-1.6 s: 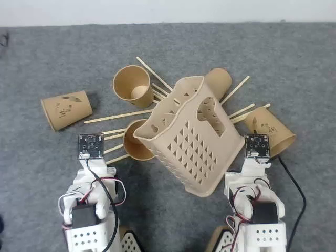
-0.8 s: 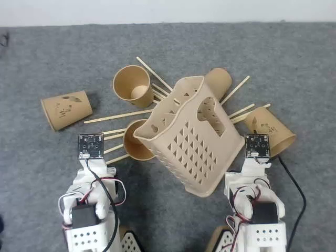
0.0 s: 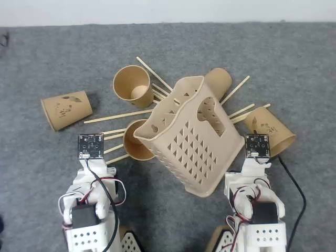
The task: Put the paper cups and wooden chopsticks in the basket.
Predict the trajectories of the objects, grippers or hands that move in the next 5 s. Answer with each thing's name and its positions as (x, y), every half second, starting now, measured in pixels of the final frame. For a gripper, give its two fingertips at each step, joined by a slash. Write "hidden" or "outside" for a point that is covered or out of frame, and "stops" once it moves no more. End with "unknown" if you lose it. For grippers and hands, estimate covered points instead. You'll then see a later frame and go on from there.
beige plastic basket: (190, 135) (190, 135) (190, 135) (190, 134) (187, 128) (187, 131) (187, 131) (187, 131) (188, 131) (205, 140) (213, 145)
brown paper cup: (142, 140) (142, 140) (142, 140) (141, 140) (134, 139) (134, 142) (134, 142) (134, 142) (134, 142) (142, 141) (144, 147)
left gripper: (102, 153)/(106, 153) (101, 153)/(106, 153) (101, 152)/(105, 152) (98, 149)/(103, 149) (87, 137)/(91, 137) (92, 121)/(97, 121) (124, 114)/(130, 115) (155, 106)/(162, 109) (170, 106)/(179, 111) (200, 126)/(209, 134) (180, 130)/(190, 137)
right gripper: (240, 163)/(245, 163) (240, 163)/(245, 163) (240, 163)/(245, 163) (240, 162)/(244, 162) (237, 157)/(242, 157) (260, 141)/(265, 141) (263, 138)/(268, 138) (266, 135)/(271, 134) (259, 139)/(263, 138) (256, 138)/(261, 138) (268, 143)/(274, 144)

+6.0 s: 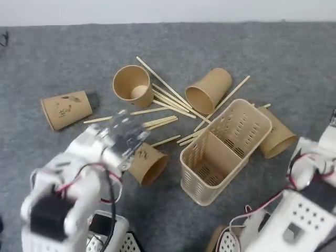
brown paper cup: (271, 132) (271, 133) (270, 133) (270, 133) (281, 134) (293, 134) (304, 134) (304, 132) (305, 130) stops
brown paper cup: (144, 162) (133, 170) (122, 178) (110, 185) stops
left gripper: (116, 129)/(128, 133) (108, 128)/(120, 132) (100, 127)/(112, 131) (93, 125)/(104, 129) (95, 128)/(106, 131) (97, 130)/(108, 133) (99, 132)/(109, 135) stops
right gripper: (299, 155)/(309, 159) (290, 148)/(301, 153) (281, 142)/(293, 148) (272, 135)/(286, 142) (282, 129)/(297, 135) (291, 123)/(308, 127) (301, 117)/(319, 120) (295, 119)/(312, 122) (296, 118)/(308, 121) (297, 118)/(304, 121) (293, 120)/(299, 122)

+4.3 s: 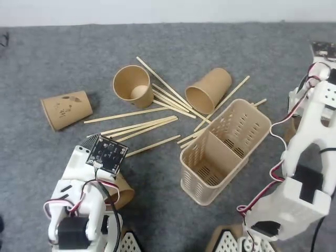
brown paper cup: (306, 130) (304, 129) (306, 124) (317, 106) (298, 113) (278, 119) (262, 123) (251, 124) (243, 127) (242, 129) (242, 129)
left gripper: (100, 134)/(110, 137) (100, 134)/(110, 137) (100, 134)/(110, 137) (100, 134)/(110, 137) (101, 135)/(110, 138) (101, 136)/(111, 139) (101, 136)/(110, 139) (100, 137)/(110, 140) (99, 138)/(109, 141) (72, 118)/(88, 118) (86, 102)/(101, 103)
right gripper: (297, 118)/(304, 121) (295, 119)/(302, 121) (294, 116)/(300, 118) (306, 98)/(313, 99) (286, 113)/(293, 113) (267, 128)/(274, 127) (255, 136)/(263, 134) (257, 132)/(264, 130) (253, 125)/(266, 119) (268, 112)/(293, 104) (295, 142)/(312, 147)

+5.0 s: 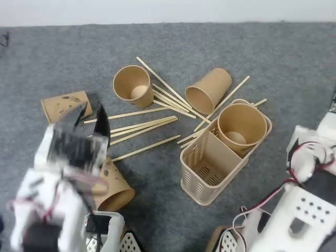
brown paper cup: (133, 87) (133, 87) (133, 87) (134, 87) (134, 87) hidden (155, 49) (201, 64) (226, 107) (239, 121) (242, 124)
left gripper: (86, 102)/(101, 103) (120, 84)/(140, 90) (127, 90)/(146, 99) (130, 89)/(147, 98) (138, 91)/(146, 95) (141, 80)/(146, 83) (149, 63)/(156, 67) (191, 81)/(196, 87) (214, 120)/(218, 126) (225, 129)/(230, 135) (224, 116)/(240, 131)
right gripper: (295, 142)/(312, 147) (285, 154)/(301, 161) (289, 157)/(303, 165) (288, 156)/(300, 163) (286, 155)/(299, 162) (286, 155)/(298, 162) stops

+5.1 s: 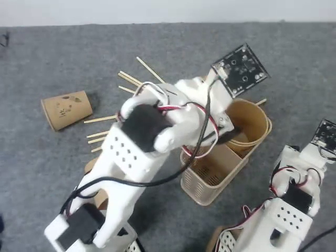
brown paper cup: (110, 185) (110, 185) (110, 185) (110, 185) (110, 185) (109, 185) (110, 185) (104, 180) (103, 163) (106, 138) (121, 110)
left gripper: (223, 112)/(242, 130) (223, 111)/(242, 128) (171, 88)/(196, 102) (144, 109)/(165, 123) (126, 142)/(141, 159) (109, 175)/(118, 194) (108, 186)/(112, 197) (102, 179)/(105, 186) (96, 156)/(101, 161) (91, 124)/(97, 128) (98, 90)/(107, 93)

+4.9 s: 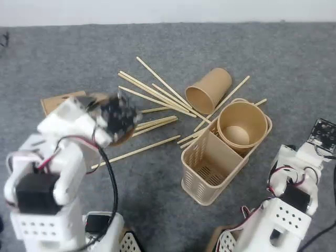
brown paper cup: (108, 119) (176, 77) (220, 75) (248, 98) (251, 117) (251, 122) (250, 121) (247, 122) (245, 122) stops
left gripper: (87, 98)/(95, 101) (145, 58)/(154, 61) (192, 60)/(200, 63) (231, 89)/(238, 93) (240, 109)/(247, 114) (241, 108)/(259, 121) (235, 93)/(261, 110) (225, 78)/(251, 92) (215, 63)/(241, 74) (104, 66)/(129, 67) (28, 92)/(51, 84)

